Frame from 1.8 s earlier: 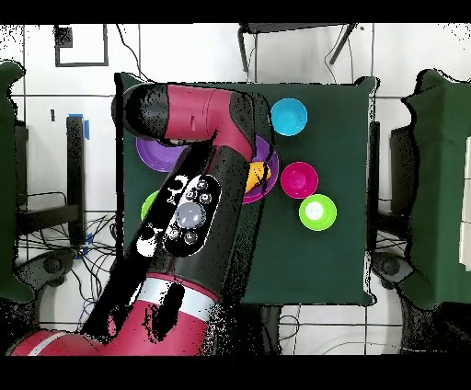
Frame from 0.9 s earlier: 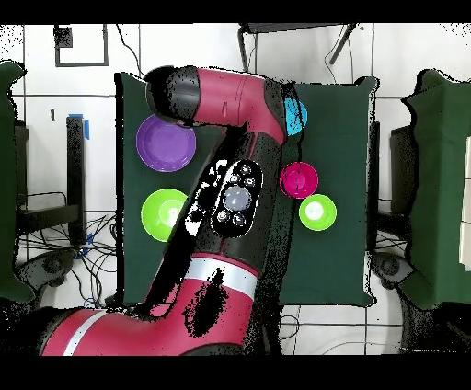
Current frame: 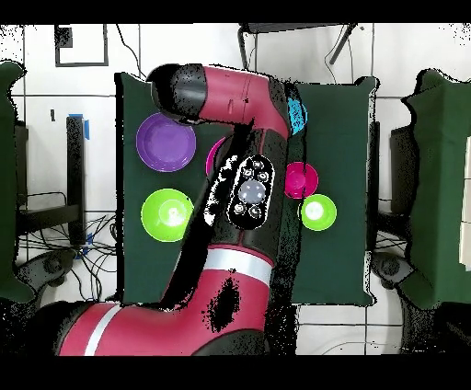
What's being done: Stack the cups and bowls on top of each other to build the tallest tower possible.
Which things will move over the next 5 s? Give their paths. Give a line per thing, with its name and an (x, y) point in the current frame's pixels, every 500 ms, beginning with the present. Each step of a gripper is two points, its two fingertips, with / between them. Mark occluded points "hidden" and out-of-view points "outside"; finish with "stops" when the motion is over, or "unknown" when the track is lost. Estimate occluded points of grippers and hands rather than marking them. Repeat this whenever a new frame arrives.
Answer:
gripper: (214, 92)/(226, 103) (225, 104)/(238, 115) (230, 106)/(243, 117) (233, 108)/(246, 119) (239, 120)/(254, 128) (242, 129)/(257, 135) (246, 138)/(261, 142) (244, 146)/(259, 150) (232, 151)/(247, 155) (233, 156)/(248, 159) (240, 160)/(254, 162)

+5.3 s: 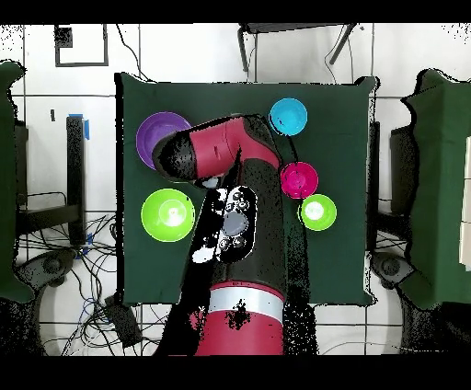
gripper: (240, 160)/(255, 161) (242, 157)/(256, 158) (247, 162)/(261, 162) (247, 162)/(261, 162) (249, 160)/(263, 161) (245, 162)/(259, 164) (237, 169)/(251, 171) (233, 173)/(248, 175) (232, 175)/(247, 177) (231, 178)/(245, 180) (227, 178)/(242, 180)

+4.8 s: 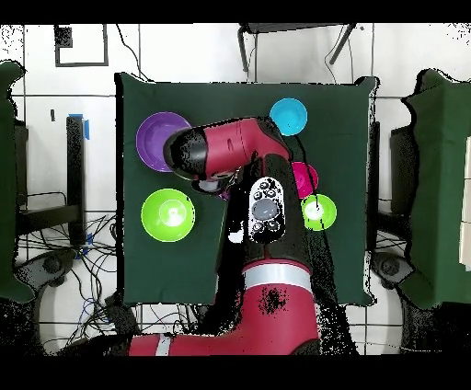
gripper: (229, 179)/(244, 181) (228, 177)/(243, 179) (232, 175)/(247, 178) (240, 181)/(254, 182) (243, 182)/(258, 183) (243, 182)/(258, 183) (239, 180)/(254, 181) (237, 179)/(251, 180) (236, 180)/(251, 181) (241, 181)/(255, 182) (244, 177)/(259, 178)

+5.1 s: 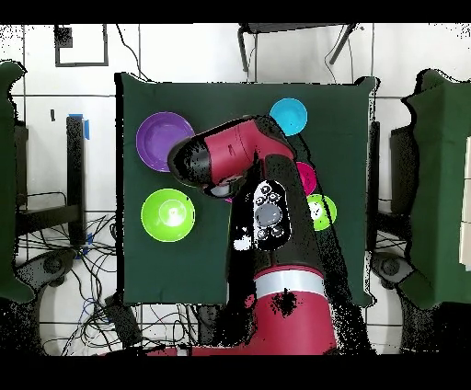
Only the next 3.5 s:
purple bowl: hidden hidden hidden (234, 184) (238, 183) (240, 185) (238, 174) (238, 173)
gripper: (244, 177)/(259, 177) (244, 174)/(258, 174) (243, 174)/(257, 174) (255, 171)/(255, 171) (257, 172)/(257, 172) (257, 164)/(257, 164) (243, 147)/(243, 147) (236, 143)/(236, 143)

